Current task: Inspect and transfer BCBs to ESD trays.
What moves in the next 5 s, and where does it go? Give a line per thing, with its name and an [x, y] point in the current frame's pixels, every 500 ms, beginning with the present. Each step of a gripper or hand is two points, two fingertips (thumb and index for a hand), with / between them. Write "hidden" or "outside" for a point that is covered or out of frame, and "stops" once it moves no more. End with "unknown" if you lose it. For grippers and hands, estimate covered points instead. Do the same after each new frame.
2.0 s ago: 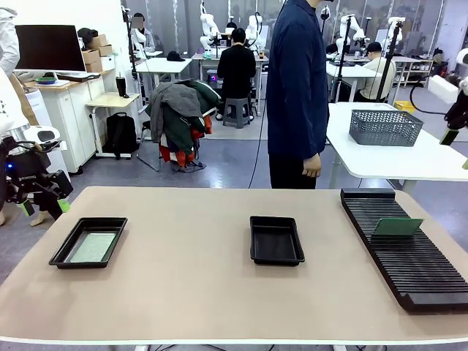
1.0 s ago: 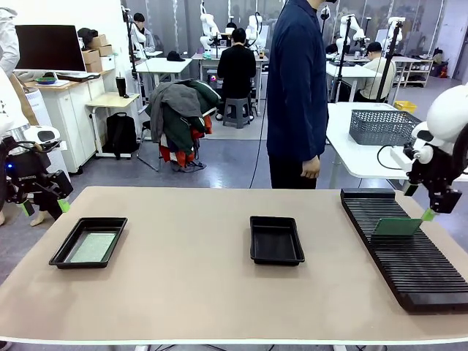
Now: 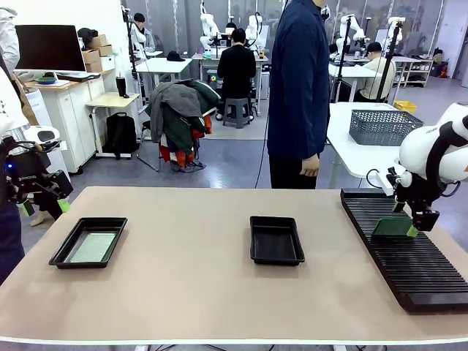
green circuit board: [398, 227] [398, 227] [398, 227] [398, 227] [398, 227] [398, 226] [398, 226] [398, 225] [422, 191] [451, 155] [463, 142]
human hand: [317, 175]/[312, 175] [326, 170]/[321, 170] [322, 164]/[317, 165] [316, 162]/[311, 162] [319, 162]/[314, 162] [318, 162]/[312, 163] stops
robot's right gripper: [397, 213]/[410, 235] [396, 214]/[409, 236] [396, 216]/[408, 235] [399, 220]/[406, 234] [400, 225]/[404, 231] [402, 228]/[402, 228] [402, 227]/[402, 227] [402, 224]/[403, 225] [428, 189]/[429, 190] [464, 148]/[465, 148] outside

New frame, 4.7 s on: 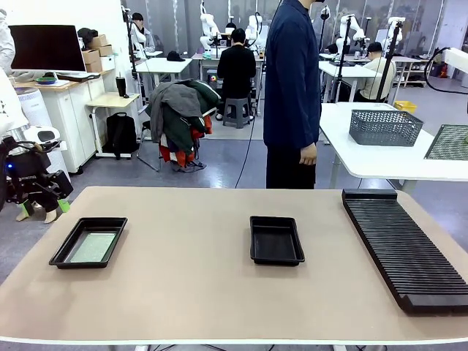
green circuit board: [461, 143] [463, 142] [456, 145] [417, 159] [358, 173] [304, 192] [281, 212] [273, 226] [271, 232] [270, 236] [270, 236]
human hand: [315, 164]/[310, 165] [315, 164]/[310, 165] [315, 165]/[309, 165] [316, 165]/[311, 166] [320, 165]/[314, 166] [322, 167]/[316, 169] [320, 172]/[314, 174] [317, 176]/[311, 178] stops
robot's right gripper: outside outside outside [422, 159]/[422, 159] [356, 170]/[356, 170] [305, 194]/[304, 194] [280, 217]/[280, 216] [274, 227]/[274, 227] [272, 233]/[272, 233] [271, 238]/[271, 237] [271, 238]/[271, 237]

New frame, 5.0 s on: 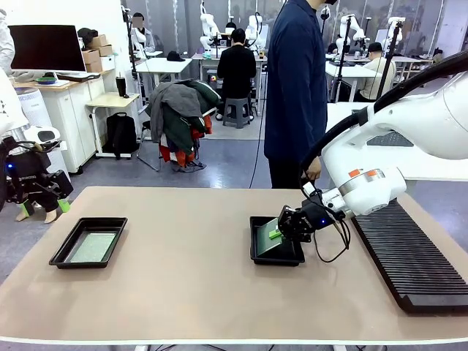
human hand: [319, 178]/[314, 179] [317, 178]/[312, 179] [317, 176]/[312, 177] [317, 175]/[312, 176] [317, 173]/[312, 175] [318, 170]/[313, 171] [318, 166]/[313, 168] [316, 163]/[311, 164] [314, 160]/[309, 161] stops
robot's left gripper: [66, 212]/[34, 215] [66, 212]/[34, 215] [66, 212]/[34, 215] [66, 212]/[34, 215] [66, 212]/[34, 215] [66, 212]/[34, 215] [66, 212]/[34, 215] [66, 212]/[34, 215] [66, 212]/[34, 215] [66, 212]/[34, 215] [90, 203]/[58, 206]
robot's right gripper: [271, 238]/[271, 237] [273, 238]/[271, 236] [277, 243]/[269, 236] [290, 242]/[271, 230] [312, 230]/[283, 220] [325, 221]/[293, 213] [325, 222]/[293, 214] [325, 222]/[293, 214] [325, 222]/[293, 214] [325, 222]/[293, 214] [334, 221]/[302, 213]

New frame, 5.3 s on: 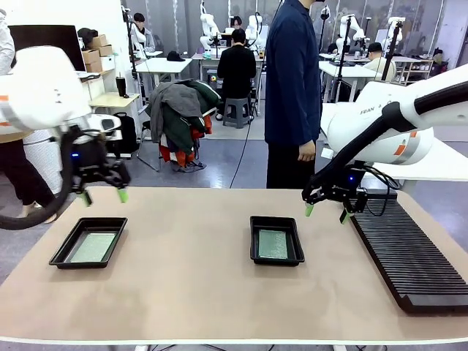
robot's left gripper: [123, 201]/[91, 205] [199, 198]/[167, 201] [243, 198]/[212, 200] [266, 214]/[236, 215] [274, 228]/[244, 227] [270, 233]/[241, 232] [268, 233]/[240, 232] [263, 235]/[242, 234] [258, 235]/[246, 235] [252, 235]/[252, 235] [253, 234]/[252, 234]
robot's right gripper: [341, 222]/[308, 215] [339, 222]/[307, 215] [346, 222]/[314, 214] [366, 225]/[336, 212] stops

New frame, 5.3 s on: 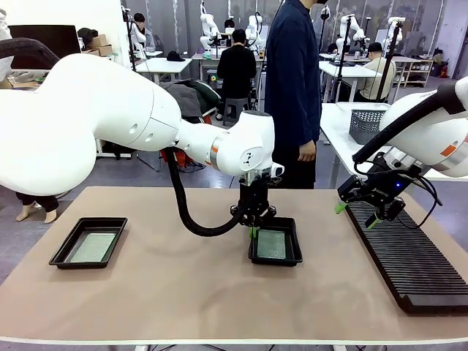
green circuit board: [271, 244] [272, 242] [272, 241] [271, 239] [254, 237] [238, 235] [216, 235] [180, 240] [162, 242] [161, 245] [159, 246]
black plastic tray: [274, 241] [274, 239] [274, 237] [273, 236] [254, 234] [236, 231] [213, 230] [175, 236] [156, 238] [155, 241] [154, 243]
robot's left gripper: [253, 234]/[252, 234] [253, 234]/[252, 234] [253, 234]/[253, 234] [252, 227]/[251, 227] [246, 228]/[245, 228] [231, 221]/[230, 221] [192, 224]/[191, 224] [153, 231]/[153, 231] [138, 233]/[138, 233] [136, 236]/[135, 237] [137, 238]/[136, 238]

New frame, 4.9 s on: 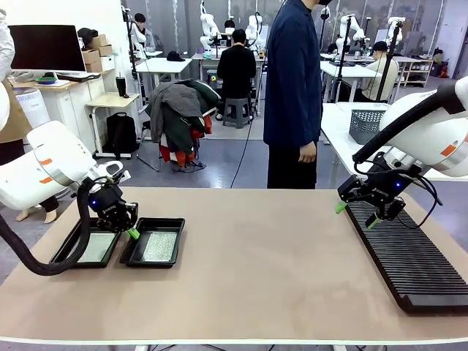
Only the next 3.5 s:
human hand: [314, 161]/[309, 162] [314, 164]/[309, 165] [317, 169]/[312, 170] [319, 174]/[314, 175] [322, 175]/[317, 177] [320, 178]/[315, 179] [317, 179]/[312, 180] [313, 179]/[308, 181]
robot's left gripper: [137, 237]/[136, 238] [137, 238]/[136, 238] [141, 236]/[132, 239] [144, 229]/[125, 234] [132, 214]/[100, 217] [128, 208]/[93, 211] stops

